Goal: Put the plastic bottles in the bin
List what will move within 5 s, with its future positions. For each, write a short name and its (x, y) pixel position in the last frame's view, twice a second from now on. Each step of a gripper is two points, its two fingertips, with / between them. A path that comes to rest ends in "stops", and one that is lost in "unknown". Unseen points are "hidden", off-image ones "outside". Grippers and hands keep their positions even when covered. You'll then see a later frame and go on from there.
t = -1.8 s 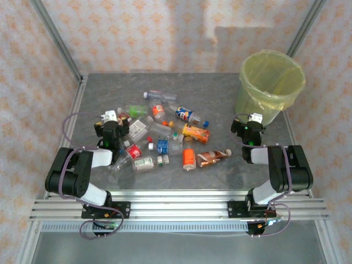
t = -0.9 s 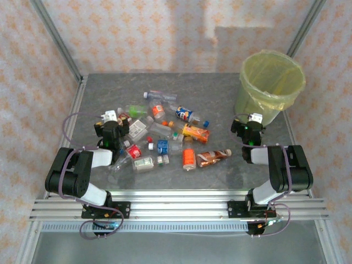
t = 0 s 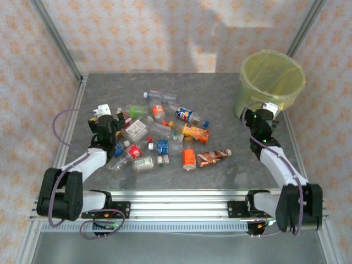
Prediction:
brown coffee bottle: (213, 157) (213, 157) (213, 157) (214, 157) (218, 157) (223, 140) (225, 94) (235, 58) (250, 57) (250, 67) (265, 65)
robot's right gripper: (250, 110)/(269, 118) (249, 132)/(265, 147) (214, 145)/(229, 159) (205, 150)/(220, 163) (210, 158)/(221, 168) (215, 150)/(225, 156) (211, 106)/(224, 110) (228, 70)/(241, 73) (240, 69)/(253, 73) (242, 80)/(255, 84) (254, 77)/(267, 82)

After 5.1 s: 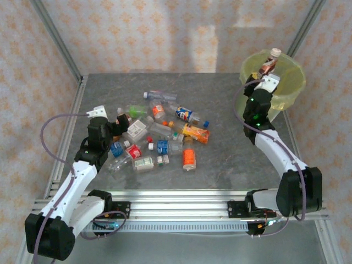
brown coffee bottle: (268, 64) (271, 64) (274, 63) (273, 62) (269, 63) (257, 59) (276, 42) (283, 47) (283, 66) (282, 86) hidden
robot's right gripper: (257, 75)/(269, 80) (261, 75)/(273, 80) (263, 73)/(275, 79) (267, 69)/(278, 76) (261, 69)/(272, 76) (247, 64)/(256, 73) (254, 39)/(262, 50) (268, 50)/(274, 60) (267, 56)/(273, 65) (268, 52)/(275, 67) (256, 46)/(270, 57)

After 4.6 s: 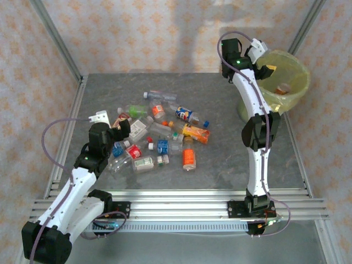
bin with yellow liner: (273, 89) (273, 89) (273, 89) (275, 90) (263, 88) (247, 86) (231, 83) (220, 82) stops
robot's left gripper: (103, 125)/(123, 120) (102, 125)/(122, 120) (101, 125)/(122, 120) (101, 125)/(122, 120) (101, 125)/(122, 120) (101, 126)/(121, 120) (101, 126)/(121, 120) (101, 125)/(121, 120) (100, 125)/(120, 120) (98, 125)/(118, 118) (95, 127)/(115, 118)
robot's right gripper: (267, 52)/(275, 67) (253, 48)/(269, 57) (248, 63)/(264, 64) (249, 68)/(253, 68) (239, 69)/(241, 69) (209, 69)/(211, 69) (193, 74)/(195, 73) (190, 77)/(192, 76) (182, 82)/(200, 72) (198, 65)/(222, 61) (195, 128)/(218, 127)

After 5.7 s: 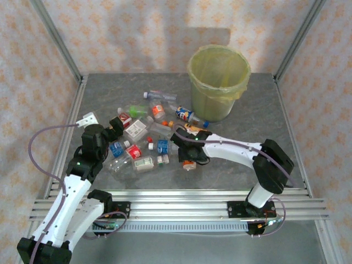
clear bottle with orange label: (189, 155) (189, 154) (190, 153) (199, 95) (210, 56) (213, 59) (213, 73) hidden hidden hidden hidden
bin with yellow liner: (218, 82) (218, 82) (218, 82) (218, 82) (218, 82) (218, 82) (218, 82) (218, 83) (217, 85) (216, 88) (216, 90)
robot's right gripper: (184, 157)/(199, 156) (186, 156)/(197, 156) (188, 155)/(197, 153) (191, 101)/(202, 99) (205, 53)/(216, 53) (210, 63)/(220, 63) (210, 81)/(219, 81) (206, 90)/(217, 88) (205, 101)/(216, 99) (208, 111)/(221, 109) (205, 95)/(220, 94)

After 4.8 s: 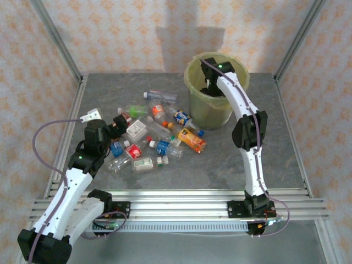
water bottle with blue label: (167, 149) (167, 149) (167, 149) (167, 149) (167, 149) (167, 149) (166, 148) (165, 146) (164, 144) (166, 143) (176, 115)
clear bottle with green neck band: (164, 134) (164, 134) (164, 134) (164, 134) (164, 134) (164, 134) hidden hidden hidden (165, 127) (165, 127)
robot's left gripper: (101, 126)/(120, 117) (95, 129)/(116, 119) (96, 143)/(115, 131) (98, 141)/(115, 127) stops
robot's right gripper: (206, 105)/(220, 102) (205, 89)/(222, 87) (205, 96)/(229, 94) (185, 135)/(205, 126) (168, 154)/(180, 145) (165, 155)/(176, 146) (163, 150)/(173, 142) (163, 150)/(174, 141) (162, 150)/(174, 141) (165, 146)/(172, 140) (163, 126)/(170, 121)

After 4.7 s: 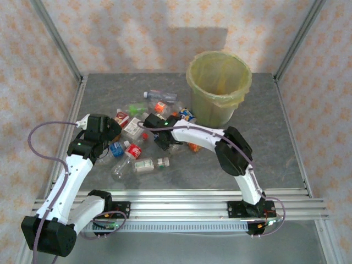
water bottle with blue label: (166, 142) (183, 98) (199, 64) (209, 61) (209, 73) hidden hidden hidden hidden hidden hidden
robot's left gripper: (96, 140)/(113, 126) (97, 140)/(114, 126) (101, 138)/(117, 125) (101, 138)/(117, 124) (101, 137)/(117, 124) (100, 137)/(117, 124) (100, 137)/(116, 124) (98, 137)/(114, 123) (94, 136)/(110, 122) (90, 139)/(106, 123) (90, 139)/(106, 123)
robot's right gripper: (165, 144)/(171, 138) (168, 106)/(177, 102) (200, 63)/(211, 61) (205, 66)/(214, 66) (205, 82)/(213, 81) (200, 84)/(216, 84) (201, 80)/(221, 80) (193, 95)/(216, 89) (160, 147)/(174, 130) (148, 172)/(156, 153) (146, 173)/(151, 154)

